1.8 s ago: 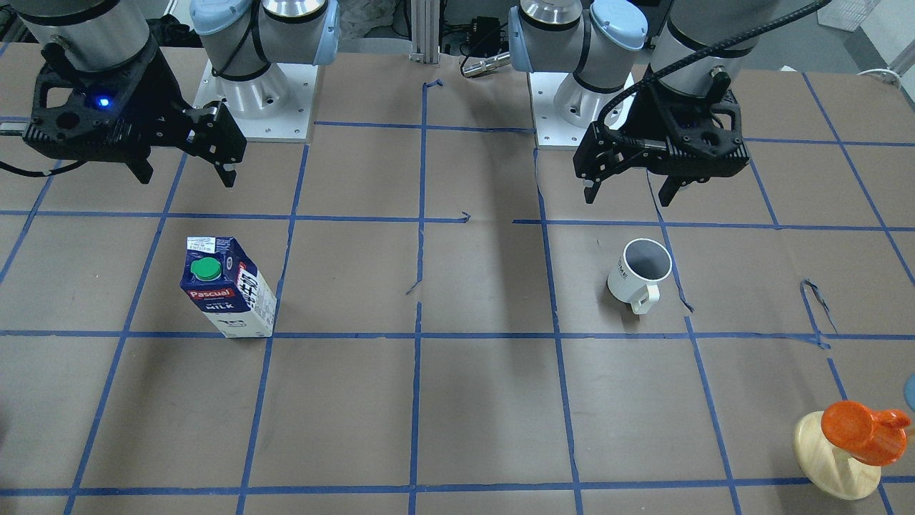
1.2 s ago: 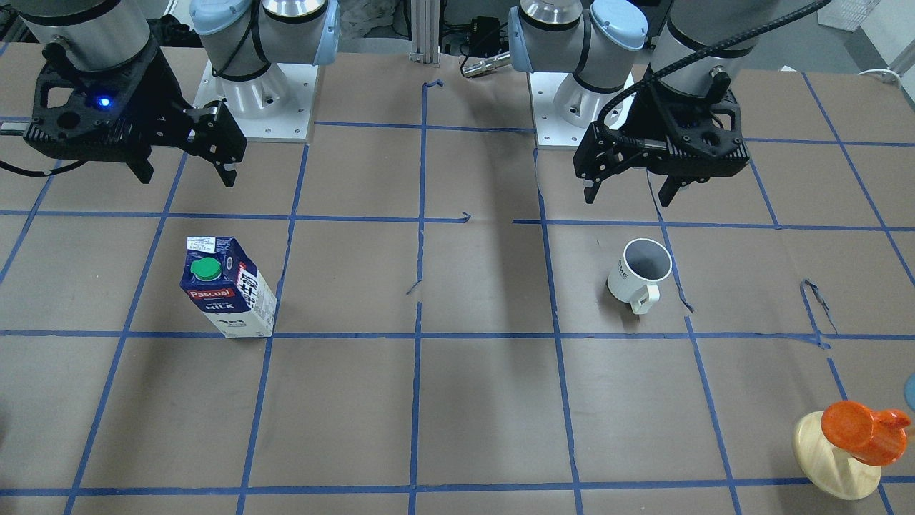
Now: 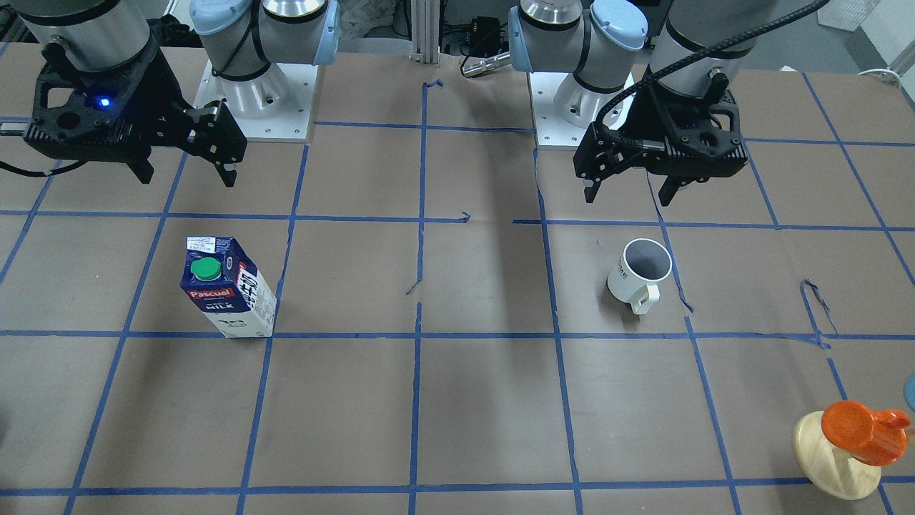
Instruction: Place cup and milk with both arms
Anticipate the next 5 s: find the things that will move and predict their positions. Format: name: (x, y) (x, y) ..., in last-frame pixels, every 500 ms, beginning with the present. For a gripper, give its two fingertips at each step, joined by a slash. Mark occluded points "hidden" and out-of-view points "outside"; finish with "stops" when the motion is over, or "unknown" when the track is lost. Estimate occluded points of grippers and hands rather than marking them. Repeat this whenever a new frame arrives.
robot's left gripper: (658, 202)/(591, 200) (657, 202)/(590, 200) (657, 202)/(590, 200) (657, 202)/(590, 201) (657, 203)/(590, 201) (657, 203)/(590, 201) (697, 219)/(632, 214) (711, 248)/(657, 243) (694, 254)/(646, 254) (691, 268)/(647, 269) (673, 271)/(652, 271)
robot's right gripper: (230, 182)/(153, 178) (230, 182)/(153, 178) (230, 181)/(153, 178) (230, 182)/(153, 178) (230, 182)/(153, 179) (230, 182)/(154, 179) (234, 207)/(161, 204) (237, 264)/(170, 263) (245, 275)/(185, 275) (240, 273)/(188, 273) (231, 276)/(199, 276)

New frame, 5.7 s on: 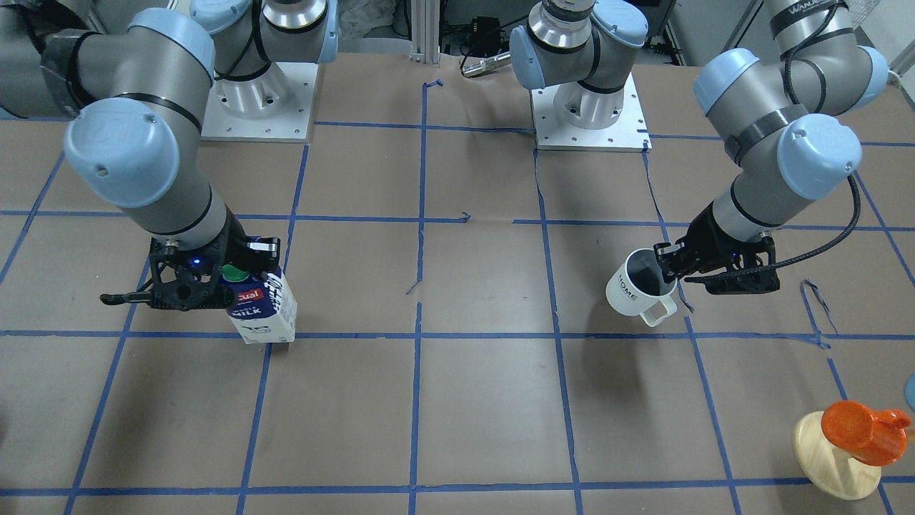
blue and white milk carton: (256, 295) (299, 293) (342, 291) (375, 289) stops
white mug: (640, 285) (579, 300) (518, 316) (469, 327) (461, 326) (455, 324) stops
robot's left gripper: (667, 278)/(664, 278) (598, 291)/(596, 291) (527, 306)/(524, 306) (493, 319)/(491, 319) (487, 317)/(485, 317) (481, 313)/(479, 313) (484, 310)/(466, 312) (514, 309)/(470, 311) (610, 286)/(549, 282) (658, 224)/(590, 220) (670, 201)/(599, 198)
robot's right gripper: (262, 275)/(231, 275) (314, 266)/(284, 266) (365, 261)/(334, 260) (384, 267)/(354, 265) (388, 273)/(357, 271) (398, 273)/(340, 269) (355, 256)/(288, 250) (271, 215)/(194, 215) (234, 182)/(157, 185) stops

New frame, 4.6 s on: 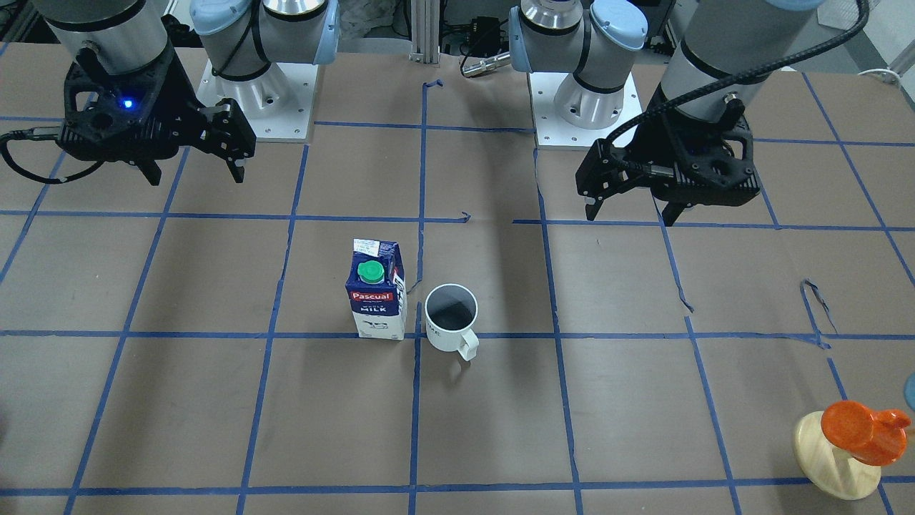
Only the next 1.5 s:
robot's left gripper: (661, 221)/(592, 217) (670, 201)/(599, 197) stops

